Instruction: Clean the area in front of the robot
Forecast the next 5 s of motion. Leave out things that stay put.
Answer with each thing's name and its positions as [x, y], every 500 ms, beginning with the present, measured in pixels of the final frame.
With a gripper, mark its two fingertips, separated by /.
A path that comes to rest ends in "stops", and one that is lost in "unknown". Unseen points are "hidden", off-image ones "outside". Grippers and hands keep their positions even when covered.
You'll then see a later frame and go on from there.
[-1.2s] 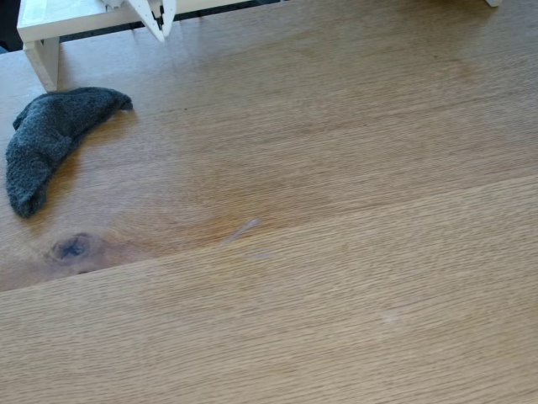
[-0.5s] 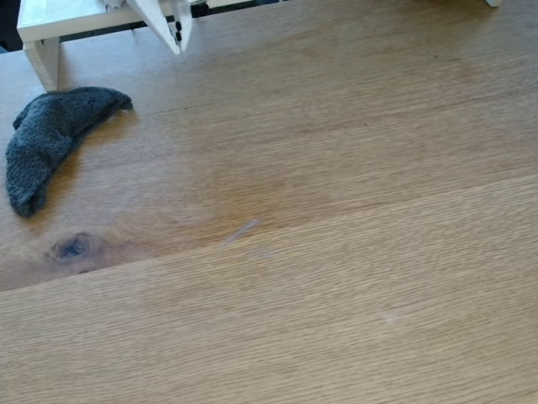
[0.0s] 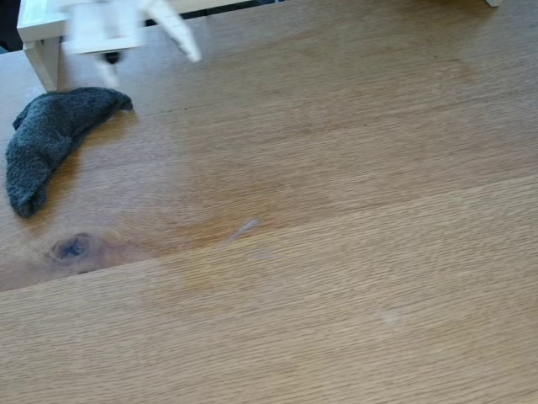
dark grey cloth: [54, 139] [73, 137] [92, 136] [145, 123] [276, 106] [303, 173] [304, 222] [309, 200] [299, 186] [226, 203] [154, 221]
white robot gripper: [115, 87]/[197, 61] [103, 98]/[165, 80] [91, 108]/[132, 98] [121, 108]/[144, 101] [256, 100]/[274, 82] [279, 167]/[300, 150] [283, 217]/[303, 201] [290, 195]/[310, 178] [281, 181]/[301, 165] [204, 203]/[228, 192] [128, 226]/[155, 219]

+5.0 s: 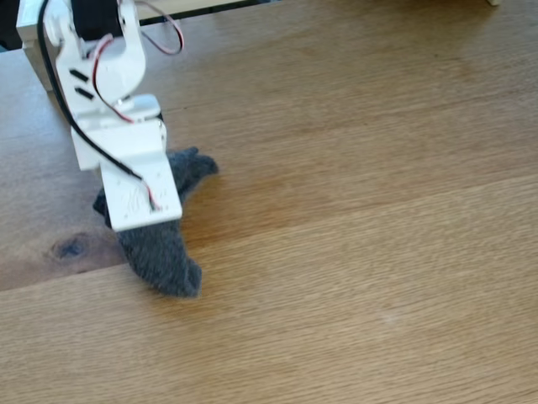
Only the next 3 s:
dark grey cloth: [154, 221] [57, 141] [31, 119] stops
white robot gripper: [128, 226]/[155, 219] [30, 143]/[52, 138] [0, 113]/[7, 110] [70, 97]/[73, 93] [151, 75]/[157, 69] [135, 55]/[140, 50] [144, 46]/[149, 41]

